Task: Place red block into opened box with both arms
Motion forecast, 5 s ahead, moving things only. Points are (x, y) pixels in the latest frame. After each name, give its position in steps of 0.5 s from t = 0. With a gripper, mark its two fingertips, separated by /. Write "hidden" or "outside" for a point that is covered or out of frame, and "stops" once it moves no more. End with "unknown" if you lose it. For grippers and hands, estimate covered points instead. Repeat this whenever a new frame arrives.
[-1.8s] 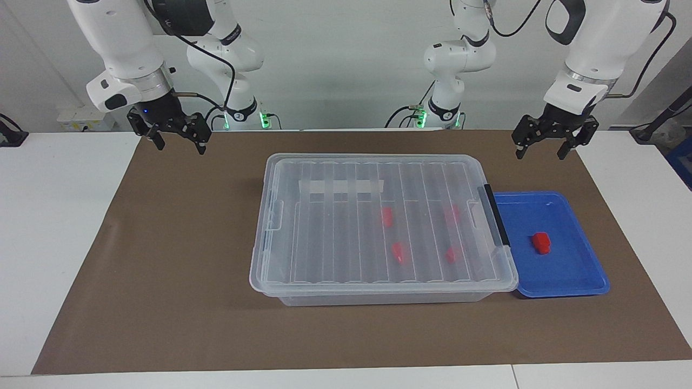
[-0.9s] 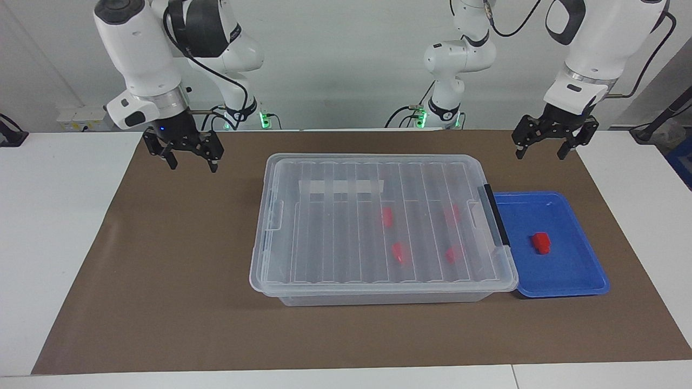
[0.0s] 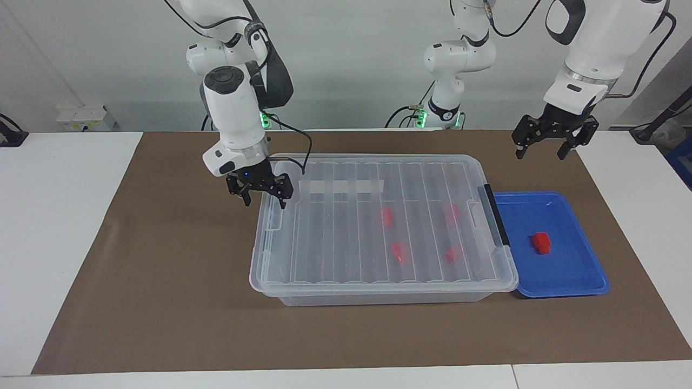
clear plastic box lid: (379, 221) (379, 221) (352, 221) (307, 221) (290, 220) (284, 220) stops
red block: (541, 242) (541, 242) (541, 242) (541, 242) (541, 242) (541, 242) (541, 242) (541, 242) (541, 242) (549, 219) (517, 193)
robot's left gripper: (522, 156)/(561, 156) (522, 156)/(561, 156) (522, 156)/(561, 156) (522, 155)/(561, 156) (521, 153)/(559, 153) (534, 190)/(570, 189) (529, 229)/(559, 226) (532, 241)/(559, 239) (536, 244)/(546, 243) (542, 224)/(553, 224) (517, 177)/(529, 175)
robot's right gripper: (250, 204)/(282, 206) (240, 205)/(272, 208) (212, 209)/(245, 210) (164, 213)/(200, 209) (146, 214)/(182, 207) (145, 211)/(182, 204) (155, 181)/(193, 182) (162, 158)/(200, 163) (156, 154)/(194, 159) stops

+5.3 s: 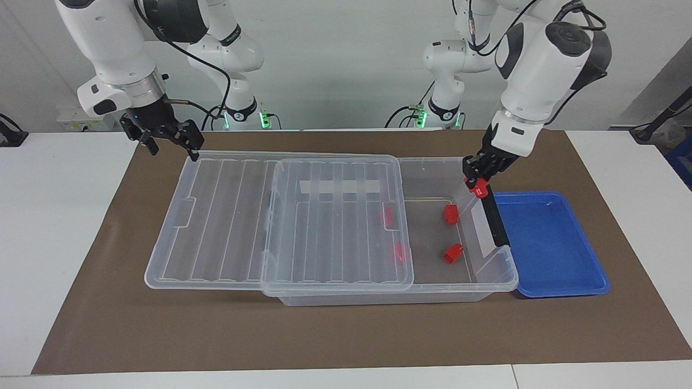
clear plastic box lid: (284, 220) (284, 220) (284, 220) (284, 220) (284, 220) (284, 220) (284, 220) (284, 220) (294, 220) (329, 220) (353, 221)
red block: (478, 188) (451, 211) (429, 225) (421, 229) stops
robot's left gripper: (473, 185)/(484, 182) (435, 216)/(445, 214) (422, 228)/(432, 226) (412, 230)/(421, 228) (419, 232)/(429, 231) (419, 233)/(435, 230) (430, 215)/(461, 207) (500, 175)/(538, 173) (531, 163)/(571, 164) stops
robot's right gripper: (157, 152)/(194, 158) (157, 153)/(195, 158) (158, 152)/(196, 158) (159, 152)/(196, 158) (158, 158)/(191, 163) (164, 183)/(167, 183) (158, 194)/(158, 194) (164, 203)/(164, 203) (176, 206)/(176, 206) (212, 204)/(212, 204) (244, 200)/(244, 200)

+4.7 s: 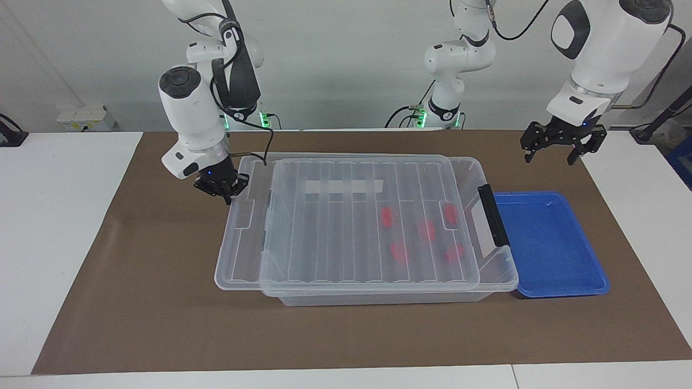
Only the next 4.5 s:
clear plastic box lid: (346, 220) (359, 221) (376, 221) stops
robot's right gripper: (229, 202)/(230, 202) (252, 199)/(253, 199) (259, 202)/(260, 202) (259, 202)/(260, 202) (241, 200)/(243, 199) (173, 178)/(203, 181) (148, 163)/(187, 167) (152, 148)/(191, 151) stops

